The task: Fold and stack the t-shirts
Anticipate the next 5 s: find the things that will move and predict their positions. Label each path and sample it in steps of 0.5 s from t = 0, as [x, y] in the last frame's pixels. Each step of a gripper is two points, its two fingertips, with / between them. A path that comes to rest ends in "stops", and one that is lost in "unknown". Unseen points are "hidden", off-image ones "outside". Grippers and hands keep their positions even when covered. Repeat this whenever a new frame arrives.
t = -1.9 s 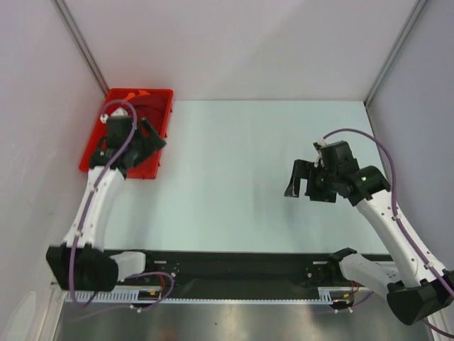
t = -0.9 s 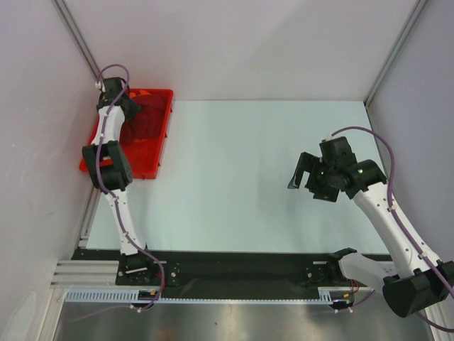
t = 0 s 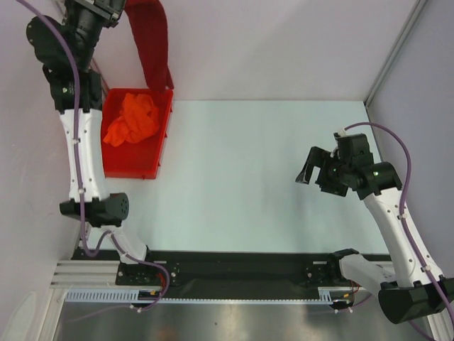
dark red t-shirt: [148, 32] [201, 120] [234, 222] [244, 166] [221, 201] [219, 202] [219, 202] [219, 204] [221, 211] [223, 216] [223, 216]
robot's left gripper: outside [181, 99]/[181, 99] [198, 156]/[198, 156] [231, 114]/[231, 114] [161, 183]/[184, 175] [175, 197]/[187, 194] [165, 195]/[178, 190] [165, 195]/[179, 190] [167, 195]/[185, 188] [202, 210]/[214, 209] [215, 208]/[223, 208]
robot's right gripper: [297, 180]/[321, 188] [295, 175]/[319, 181] [289, 176]/[313, 182] [290, 175]/[313, 182] [271, 184]/[293, 188] [234, 200]/[246, 198] [220, 200]/[231, 196] [227, 199]/[227, 199] [245, 257]/[250, 253] [264, 205]/[277, 205] [280, 204]/[293, 207]

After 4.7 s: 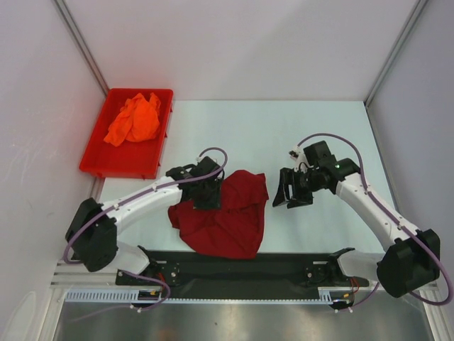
dark red t-shirt: [223, 216] [223, 216] [223, 214] [221, 206] [197, 176] [175, 182] [171, 187] [172, 189] [172, 190] [172, 192] [193, 185]
robot's left gripper: [209, 209]/[219, 208] [216, 210]/[223, 210] [212, 205]/[212, 205] [208, 184]/[208, 184] [157, 120]/[157, 120] [135, 98]/[135, 98] [148, 109]/[148, 109] [132, 113]/[132, 113] [133, 117]/[133, 117] [131, 121]/[131, 121] [138, 122]/[138, 122]
robot's right gripper: [274, 205]/[287, 206] [280, 205]/[293, 207] [279, 206]/[292, 208] [270, 204]/[283, 206] [261, 187]/[277, 191] [249, 188]/[261, 191] [234, 237]/[239, 233] [205, 244]/[212, 236] [204, 249]/[212, 239] [209, 242]/[209, 241] [240, 201]/[240, 201]

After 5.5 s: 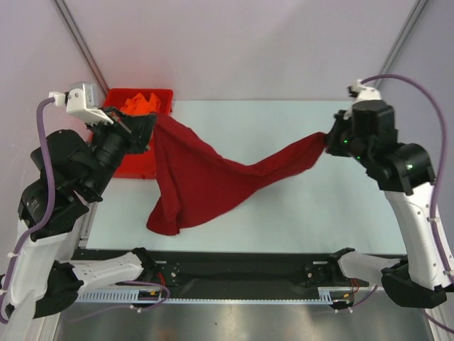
dark red t-shirt: [216, 177] [227, 172] [207, 168] [205, 189] [230, 200] [258, 191] [258, 174] [256, 173] stops
robot's left gripper: [154, 114]/[154, 114] [131, 121]/[131, 121] [65, 129]/[65, 129] [3, 83]/[3, 83] [135, 58]/[135, 58] [205, 86]/[205, 86] [207, 60]/[207, 60] [184, 69]/[203, 64] [187, 107]/[206, 103] [198, 184]/[214, 184] [196, 184]/[212, 184]
robot's right gripper: [325, 139]/[325, 139] [356, 116]/[356, 116] [386, 115]/[386, 115] [429, 131]/[429, 131] [384, 122]/[384, 122] [338, 117]/[338, 117] [327, 110]/[327, 110] [316, 92]/[334, 99] [327, 164]/[340, 173] [330, 203]/[341, 213] [334, 203]/[338, 206]

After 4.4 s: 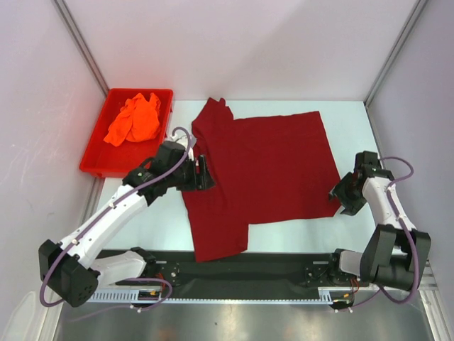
robot's left gripper: [198, 184]/[214, 183] [196, 184]/[212, 184] [195, 185]/[211, 185] [194, 187]/[210, 187] [194, 192]/[209, 192] [194, 193]/[209, 192] [193, 193]/[209, 193] [189, 231]/[204, 230] [189, 256]/[200, 254] [196, 257]/[202, 255] [196, 258]/[203, 256]
robot's right gripper: [330, 201]/[341, 211] [333, 201]/[340, 208] [320, 183]/[322, 185] [321, 182]/[328, 187] [328, 193]/[334, 198] [325, 195]/[331, 201] [327, 197]/[327, 197] [332, 178]/[332, 178] [326, 180]/[326, 180] stops

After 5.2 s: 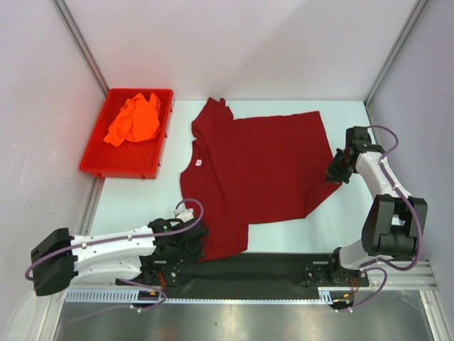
dark red t-shirt: [254, 175] [254, 175] [256, 169] [247, 145] [237, 131] [247, 155] [257, 178] [269, 201] [274, 196] [275, 180] [275, 178]
robot's left gripper: [197, 258]/[203, 257] [199, 258]/[202, 258] [200, 229]/[200, 229] [161, 139]/[161, 139] [122, 59]/[122, 59] [54, 45]/[54, 45] outside [204, 75]/[204, 75] [224, 102]/[224, 102] [225, 87]/[225, 87] [221, 102]/[221, 102]
robot's right gripper: [326, 180]/[326, 180] [327, 180]/[327, 180] [329, 169]/[329, 169] [345, 141]/[345, 141] [395, 80]/[395, 80] outside outside [380, 112]/[380, 112] [357, 137]/[357, 137] [357, 115]/[357, 115] [358, 118]/[358, 118]

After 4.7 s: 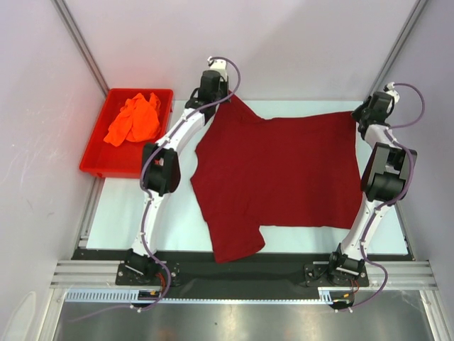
dark red t-shirt: [275, 175] [274, 180] [274, 184] [273, 187] stops
robot's left gripper: [226, 92]/[226, 92] [219, 101]/[219, 101] [218, 130]/[218, 130] [216, 136]/[216, 136] [212, 142]/[212, 142] [208, 152]/[208, 152] [206, 152]/[206, 152] [206, 165]/[206, 165] [206, 171]/[206, 171] [208, 166]/[208, 166] [208, 165]/[208, 165]
robot's right gripper: [357, 112]/[357, 112] [360, 121]/[360, 121] [358, 134]/[358, 134] [359, 140]/[359, 140] [366, 141]/[366, 141] [362, 151]/[362, 151] [364, 153]/[364, 153] [362, 158]/[362, 158] [356, 159]/[360, 162] [313, 142]/[323, 146] [241, 169]/[241, 169]

